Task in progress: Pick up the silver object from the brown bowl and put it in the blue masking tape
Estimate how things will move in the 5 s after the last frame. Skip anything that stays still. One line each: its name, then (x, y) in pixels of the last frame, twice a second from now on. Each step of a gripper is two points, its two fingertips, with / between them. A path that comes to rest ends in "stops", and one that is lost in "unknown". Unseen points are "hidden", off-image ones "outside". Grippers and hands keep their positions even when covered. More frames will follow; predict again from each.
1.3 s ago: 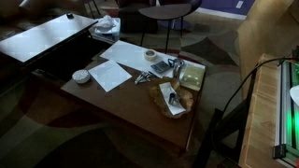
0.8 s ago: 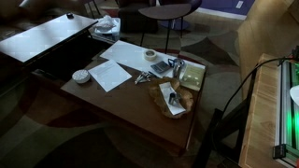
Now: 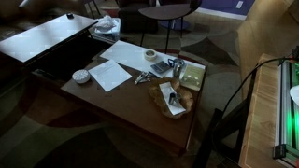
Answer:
gripper: (194, 10)/(193, 8) (194, 12)/(193, 10) (188, 56)/(186, 56) (188, 66)/(186, 66) (179, 71)/(172, 74) (179, 78)/(170, 82) (175, 76)/(167, 83) (177, 87)/(172, 96) (180, 88)/(176, 98) (176, 86)/(173, 95) (174, 88)/(170, 97)

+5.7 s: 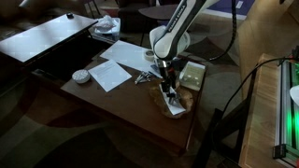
silver metal cylinder: (172, 98) (172, 98) (172, 98) (169, 96) (165, 93) (161, 89) (157, 76) (171, 56) (179, 53) (198, 50) (202, 49)
gripper: (174, 88)/(170, 96) (175, 88)/(169, 96) (176, 91)/(170, 98) (175, 94)/(172, 99) (173, 94)/(171, 98) (166, 87)/(163, 90) (162, 77)/(158, 80) (177, 57)/(172, 59) (186, 53)/(180, 55) (204, 48)/(198, 50) (210, 44)/(206, 47)

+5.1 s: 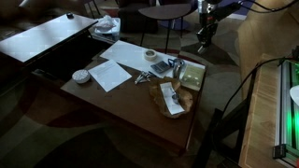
silver metal cylinder: (202, 49) (199, 46) (194, 36) (193, 41) (191, 45) (190, 50) (189, 51) (186, 52) (182, 53) (181, 53) (180, 55)
gripper: (209, 44)/(205, 47) (207, 42)/(203, 45) (200, 31)/(198, 34) (195, 32)/(193, 34) (191, 35)/(190, 37) (195, 45)/(194, 47) (193, 45)/(192, 47) (190, 47)/(189, 49) (188, 48)/(186, 50) (186, 47)/(184, 49) (186, 50)/(184, 52)

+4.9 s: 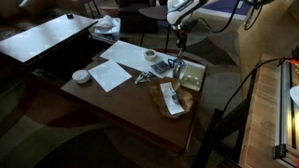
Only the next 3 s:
silver metal cylinder: (180, 55) (179, 59) (178, 61) (178, 63) stops
gripper: (185, 49)/(184, 51) (184, 53)/(182, 56) (184, 56)/(182, 58) (185, 57)/(184, 60) (187, 57)/(185, 59) (187, 54)/(184, 59) (180, 44)/(176, 50)

